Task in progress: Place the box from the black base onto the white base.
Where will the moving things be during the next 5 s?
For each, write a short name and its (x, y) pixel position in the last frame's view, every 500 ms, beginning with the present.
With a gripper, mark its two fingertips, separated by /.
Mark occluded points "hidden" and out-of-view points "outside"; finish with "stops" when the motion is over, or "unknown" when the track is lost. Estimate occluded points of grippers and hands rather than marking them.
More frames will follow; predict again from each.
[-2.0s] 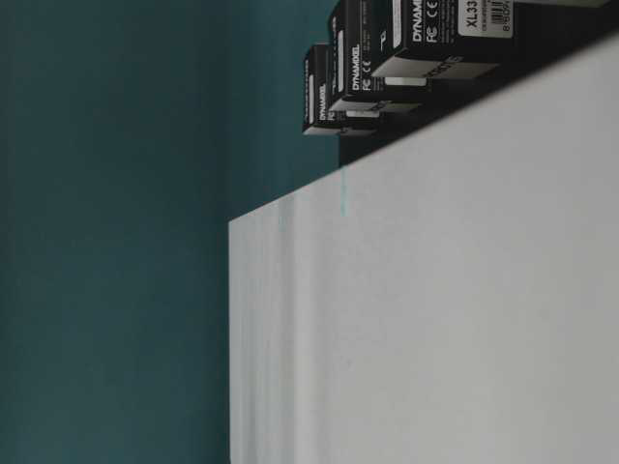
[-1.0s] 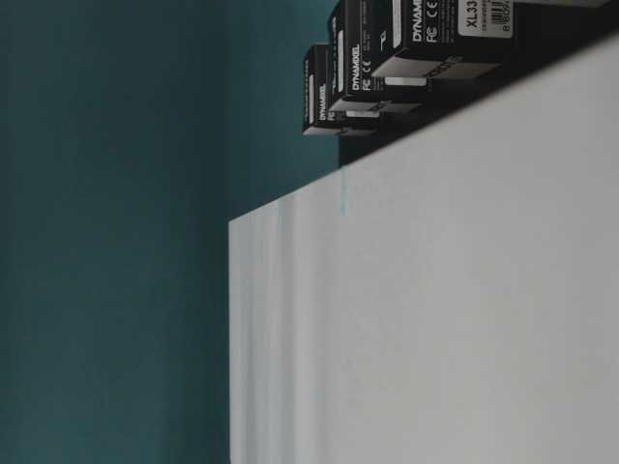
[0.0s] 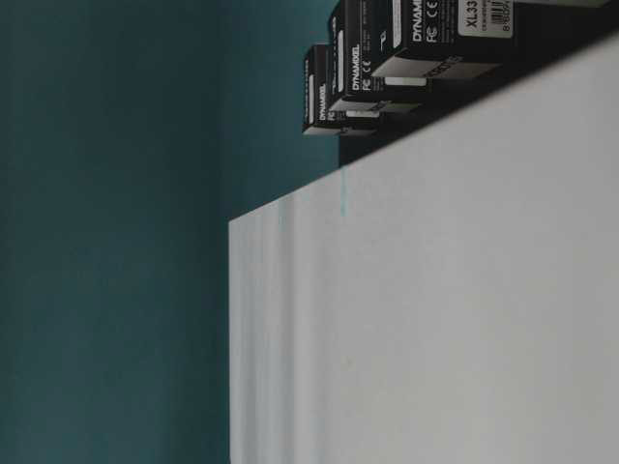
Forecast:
black robot gripper: outside outside outside outside outside outside (350, 22)/(318, 44) (351, 42)/(318, 60) (357, 63)/(325, 79) (359, 76)/(330, 93) (358, 81)/(331, 97)

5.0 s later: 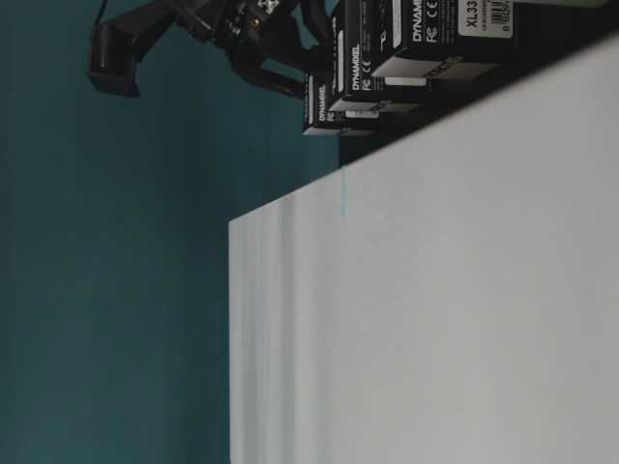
black Dynamixel box: (342, 90) (342, 92) (342, 92) (304, 90) (234, 106) (201, 139) (177, 173) (156, 203) (141, 215) (135, 224) (151, 252)
black robot gripper: (358, 81)/(331, 98) (355, 81)/(333, 98) (355, 81)/(334, 98) (321, 83)/(299, 96) (249, 101)/(229, 112) (214, 135)/(197, 143) (189, 172)/(174, 177) (166, 204)/(154, 206) (151, 216)/(140, 217) (145, 226)/(134, 226) (163, 254)/(151, 252)

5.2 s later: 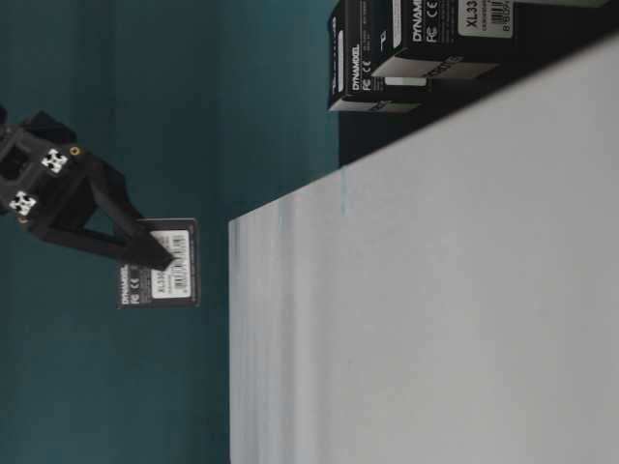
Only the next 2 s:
black Dynamixel box: (158, 263) (192, 259) (200, 258) stops
black robot gripper: (170, 265)/(158, 263) (205, 261)/(191, 260) (215, 261)/(201, 259) (222, 260)/(201, 258) (229, 259)/(201, 257)

